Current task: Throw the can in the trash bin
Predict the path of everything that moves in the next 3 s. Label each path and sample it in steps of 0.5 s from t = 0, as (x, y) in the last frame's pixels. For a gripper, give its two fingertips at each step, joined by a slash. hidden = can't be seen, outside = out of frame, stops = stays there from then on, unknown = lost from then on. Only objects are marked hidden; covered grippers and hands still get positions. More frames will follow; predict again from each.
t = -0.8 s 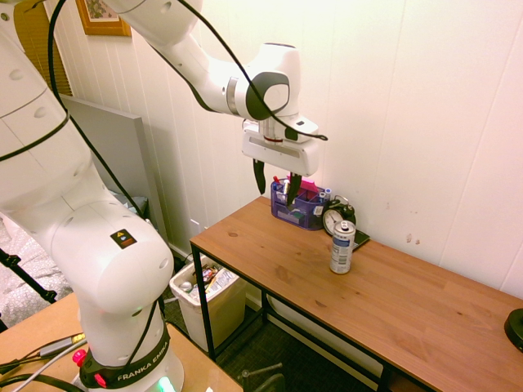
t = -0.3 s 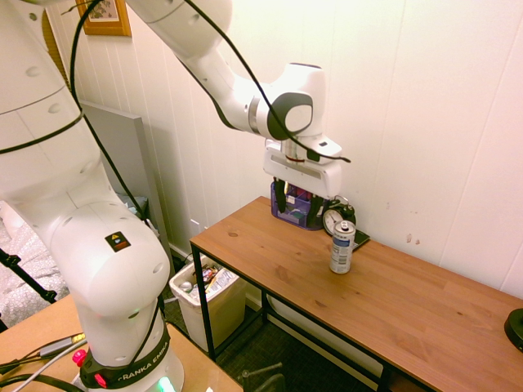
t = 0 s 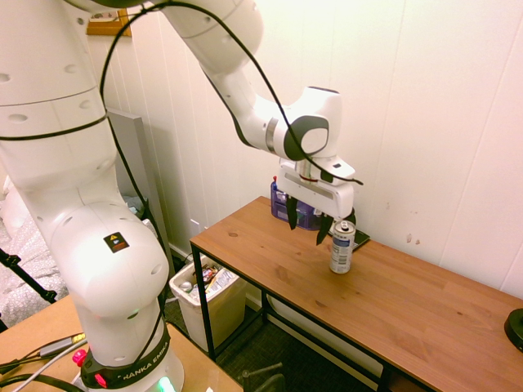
silver and blue can: (342, 247) (342, 247) (341, 247) (333, 236) (285, 193) (220, 165) (199, 172)
gripper: (321, 241)/(296, 227) (351, 238)/(329, 224) (354, 238)/(331, 225) (347, 234)/(333, 226) (294, 175)/(280, 170) (221, 147)/(209, 145) (200, 157)/(188, 155)

